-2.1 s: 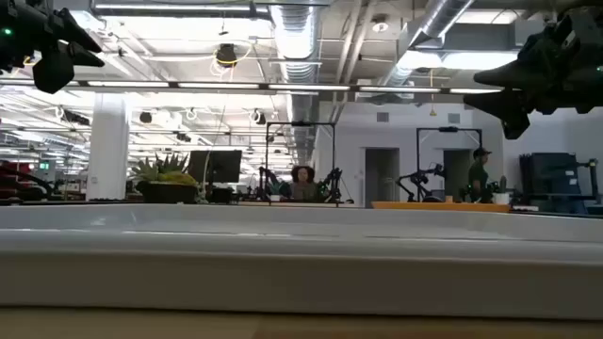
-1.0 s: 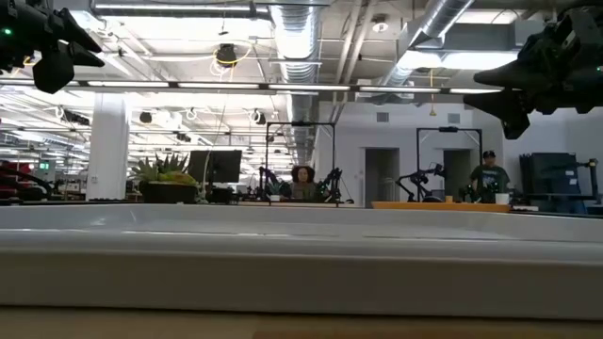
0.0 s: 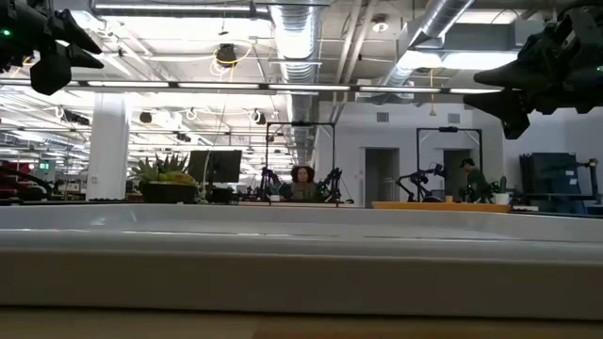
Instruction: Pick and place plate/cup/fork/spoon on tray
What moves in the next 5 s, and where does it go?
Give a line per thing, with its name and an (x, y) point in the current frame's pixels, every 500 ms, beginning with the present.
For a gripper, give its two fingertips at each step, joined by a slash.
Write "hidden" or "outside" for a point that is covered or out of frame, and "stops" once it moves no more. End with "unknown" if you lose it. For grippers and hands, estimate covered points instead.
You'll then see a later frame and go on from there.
robot's left gripper: (106, 64)/(105, 52) (106, 64)/(104, 52) (105, 64)/(104, 52) (105, 65)/(105, 52) (108, 70)/(110, 56) outside outside outside outside outside outside
robot's right gripper: (475, 80)/(464, 102) (475, 80)/(464, 102) (474, 81)/(464, 102) (473, 78)/(465, 105) (472, 75)/(465, 104) (471, 60)/(464, 89) (470, 69)/(465, 97) (470, 74)/(465, 102) (470, 74)/(465, 102) (469, 76)/(465, 104) (469, 80)/(465, 107)

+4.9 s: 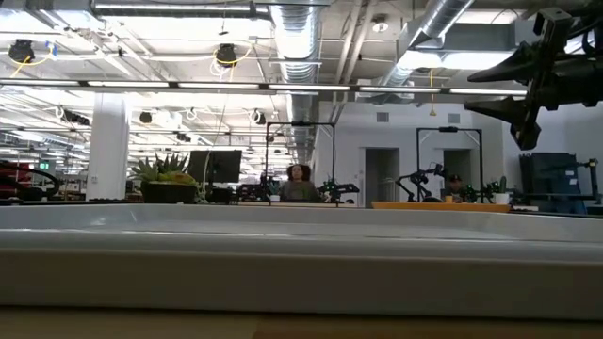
amber faceted cup: hidden hidden (36, 38) (156, 102) (181, 141) (185, 145) (185, 148) (182, 149) (181, 149) (177, 149) (175, 150)
robot's left gripper: outside outside outside (151, 79)/(151, 79) (170, 118)/(170, 118) (171, 117)/(171, 117) (172, 118)/(172, 118) (169, 122)/(169, 122) (161, 122)/(162, 121) stops

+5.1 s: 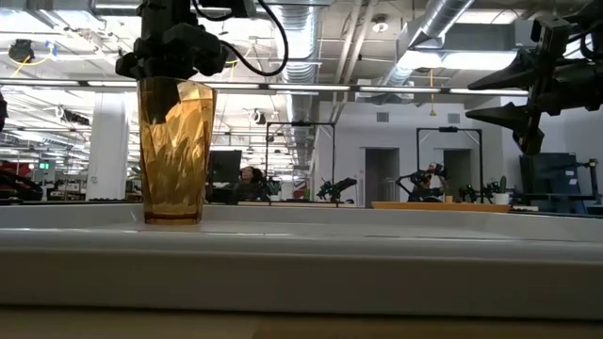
orange plate: (440, 208) (440, 208) (440, 208) (440, 208) (440, 208) (439, 208) (429, 208) (416, 198) (392, 147) (371, 104) (362, 85)
robot's left gripper: (161, 125)/(161, 125) (159, 126)/(166, 125) (174, 99)/(188, 94) (215, 57)/(228, 46) (229, 59)/(241, 49) (233, 64)/(244, 55) (235, 66)/(246, 57) (242, 66)/(256, 55) (276, 74)/(289, 57) (299, 88)/(309, 68) (308, 80)/(316, 63)
robot's right gripper: (469, 87)/(466, 114) (469, 87)/(466, 114) (468, 85)/(466, 114) (450, 88)/(459, 109) (487, 177)/(523, 184) (481, 199)/(517, 205) (493, 226)/(514, 230) (467, 207)/(467, 208) (431, 139)/(431, 139) (421, 118)/(421, 118) (410, 104)/(410, 104)

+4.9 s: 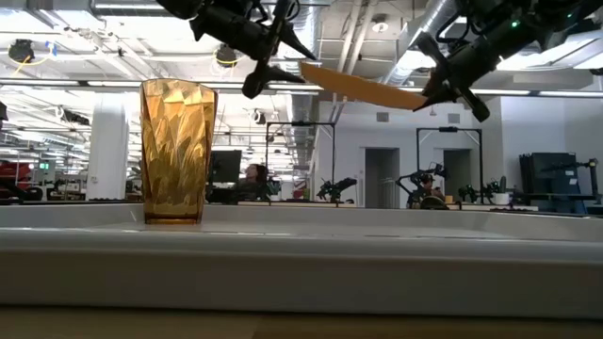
orange plate: (364, 89) (357, 73) (352, 63) hidden hidden (170, 4) (113, 65) (132, 134) (134, 157) (132, 178) (130, 191)
robot's left gripper: (306, 83)/(315, 63) (302, 90)/(303, 89) (295, 47)/(295, 47) outside outside outside outside (2, 132)/(2, 132) (26, 144)/(26, 144) (27, 168)/(27, 168) (0, 174)/(13, 168)
robot's right gripper: (410, 104)/(411, 105) (406, 99)/(409, 103) (416, 56)/(426, 78) (425, 46)/(433, 69) (423, 56)/(433, 79) stops

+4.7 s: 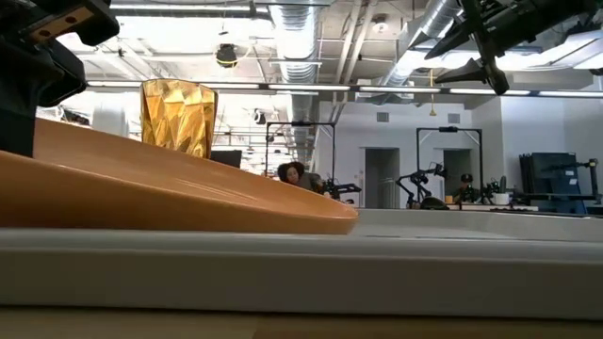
orange plate: (132, 186) (129, 195) (129, 203) (133, 206) stops
spoon with yellow handle: hidden hidden hidden hidden hidden hidden hidden hidden hidden (578, 184) (531, 106)
robot's left gripper: (9, 169)/(10, 169) outside/(20, 166) outside/(49, 161) outside/(25, 146) outside outside outside (302, 7)/outside (318, 26)/outside (318, 42)/(331, 4) (352, 60)/(366, 20)
robot's right gripper: (424, 58)/(434, 81) (424, 58)/(434, 81) (424, 59)/(434, 81) (424, 61)/(435, 83) (463, 107)/(482, 131) (590, 114)/outside outside outside outside outside (514, 108)/(517, 112)

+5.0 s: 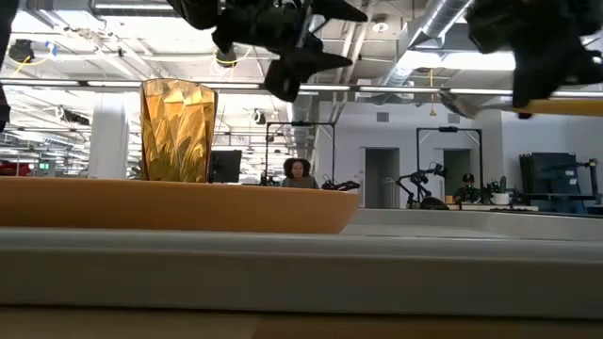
spoon with yellow handle: (531, 106) (476, 88) (432, 73) (437, 73) (447, 72) (449, 71) (446, 69) (443, 67) (453, 56) (464, 135) (459, 183)
robot's left gripper: (352, 60)/(366, 20) (360, 61)/(375, 20) (356, 67)/(372, 29) (359, 57)/(364, 45) (364, 67)/(366, 62) (366, 72)/(366, 72) (367, 75)/(367, 74) (367, 78)/(368, 78) (367, 52)/(367, 52) (400, 108)/(400, 108) (402, 134)/(402, 134)
robot's right gripper: (514, 108)/(517, 112) (434, 74)/(437, 79) (417, 70)/(419, 75) (417, 70)/(419, 75) (425, 72)/(426, 77) (431, 69)/(434, 79) (482, 38)/(488, 74) outside outside outside outside

